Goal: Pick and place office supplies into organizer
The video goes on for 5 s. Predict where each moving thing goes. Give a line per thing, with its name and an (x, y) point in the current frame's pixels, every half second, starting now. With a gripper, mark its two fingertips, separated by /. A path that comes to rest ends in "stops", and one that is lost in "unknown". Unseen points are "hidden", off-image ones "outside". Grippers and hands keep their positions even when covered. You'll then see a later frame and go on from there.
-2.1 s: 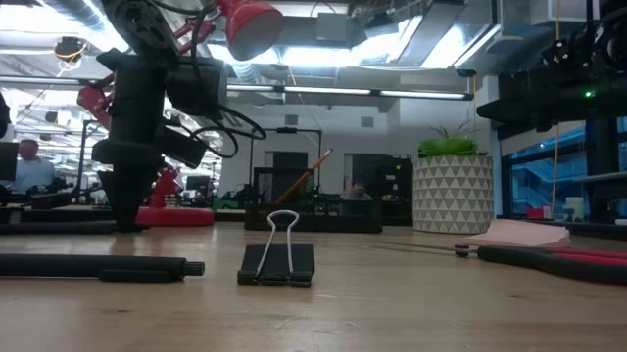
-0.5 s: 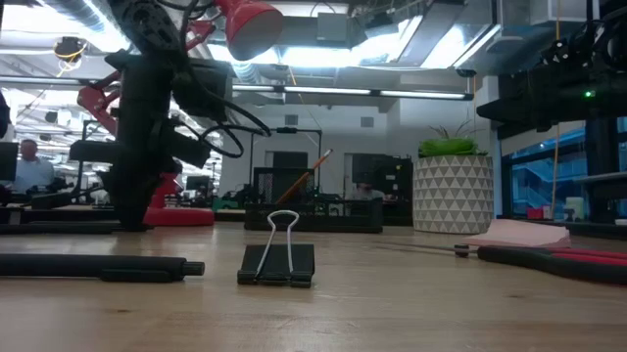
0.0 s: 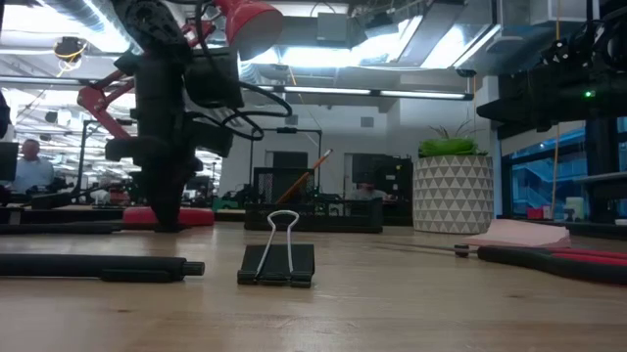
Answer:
black pen: (141, 228) (141, 228) (139, 228) (142, 227) (163, 214) (217, 168) (260, 150) (295, 141) (293, 168) (292, 185) (292, 189)
robot's left gripper: (172, 227)/(170, 227) (172, 226)/(168, 227) (161, 239)/(157, 240) (158, 240)/(156, 240) (183, 223)/(181, 223) (265, 143)/(265, 143) (314, 97)/(316, 97) (315, 124)/(317, 124) (313, 159)/(315, 160) (312, 164)/(314, 164) (313, 152)/(316, 153)

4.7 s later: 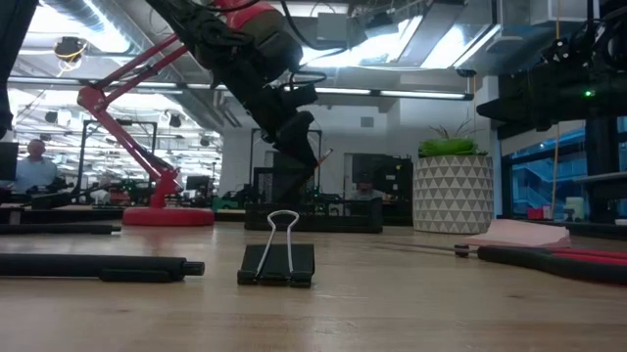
robot's left gripper: (312, 164)/(315, 164) (316, 128)/(318, 128) (236, 145)/(232, 140) (136, 188)/(130, 188) (93, 219)/(86, 222) (108, 227)/(104, 230) (115, 228)/(112, 230) (116, 231)/(117, 233) (107, 238)/(105, 241) (97, 239)/(95, 240) (99, 238)/(94, 241)

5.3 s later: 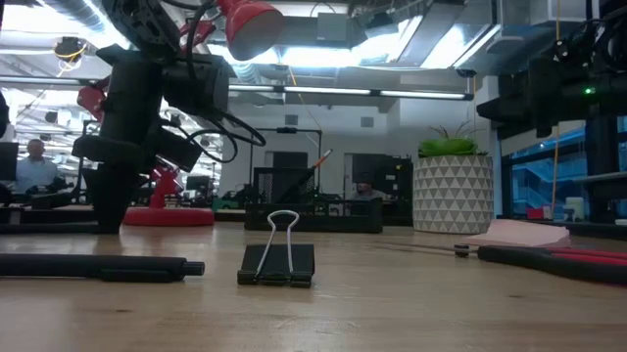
black pen: (57, 229) (56, 229) (56, 229) (56, 229) (57, 228) (104, 209) (197, 168) (260, 130) (284, 137) (285, 174) (288, 187)
robot's left gripper: (99, 238)/(93, 241) (91, 237)/(84, 240) (79, 236)/(70, 239) (90, 239)/(82, 241) (89, 239)/(84, 241) (125, 212)/(122, 213) (266, 120)/(266, 119) (302, 81)/(303, 82) (297, 107)/(298, 107) (301, 156)/(303, 157) (300, 164)/(304, 166)

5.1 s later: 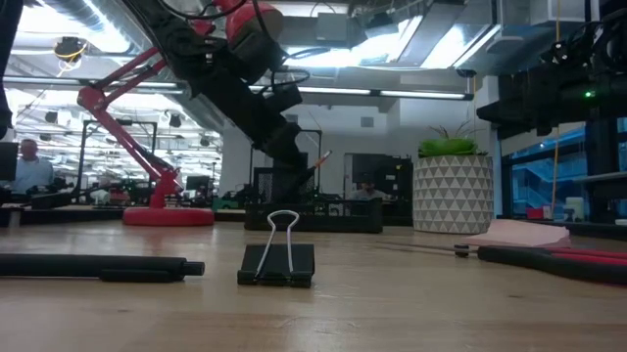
black pen: (94, 268) (94, 268) (94, 268) (94, 268) (94, 267) (94, 265) (94, 264) (95, 263) (95, 261) (98, 258) (154, 222)
robot's left gripper: (300, 164)/(305, 166) (314, 94)/(316, 93) (292, 55)/(279, 38) (220, 155)/(196, 135) (185, 213)/(155, 209) (163, 254)/(132, 258) (141, 292)/(111, 306) (136, 297)/(115, 308) (147, 294)/(134, 301) (149, 291)/(137, 297) (246, 166)/(242, 168)

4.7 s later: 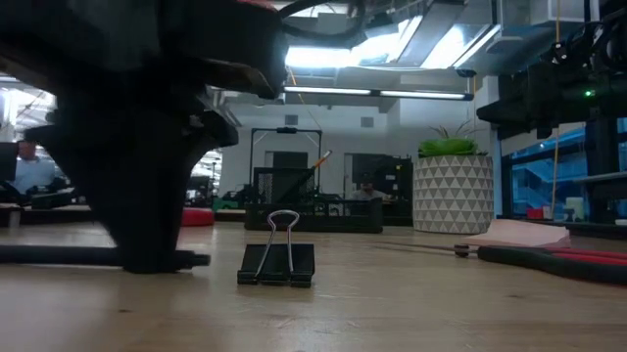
black pen: (99, 257) (191, 199) (283, 140) (310, 142) (296, 177) (295, 182) stops
robot's left gripper: (165, 261)/(154, 266) (294, 113)/(294, 115) (337, 90)/(340, 91) (330, 124)/(332, 125) (312, 158)/(314, 159) (308, 163)/(312, 165) (310, 120)/(316, 122) (326, 46)/(322, 28) (318, 164)/(315, 143) (316, 176)/(313, 148) (298, 225)/(294, 202)

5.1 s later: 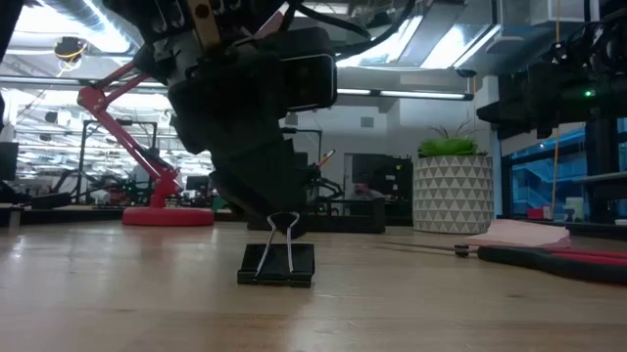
black binder clip: (277, 257) (277, 257) (284, 252) (300, 195) (303, 170) (293, 186) (282, 201) (278, 211) (278, 217) stops
robot's left gripper: (298, 228)/(292, 205) (275, 240)/(271, 229) (278, 230)/(278, 229) (293, 178)/(293, 178) (300, 157)/(300, 157) (285, 187)/(285, 187) (282, 205)/(282, 206) (286, 188)/(286, 191) (277, 125)/(278, 125) (266, 94)/(266, 89) (262, 91)/(262, 86)

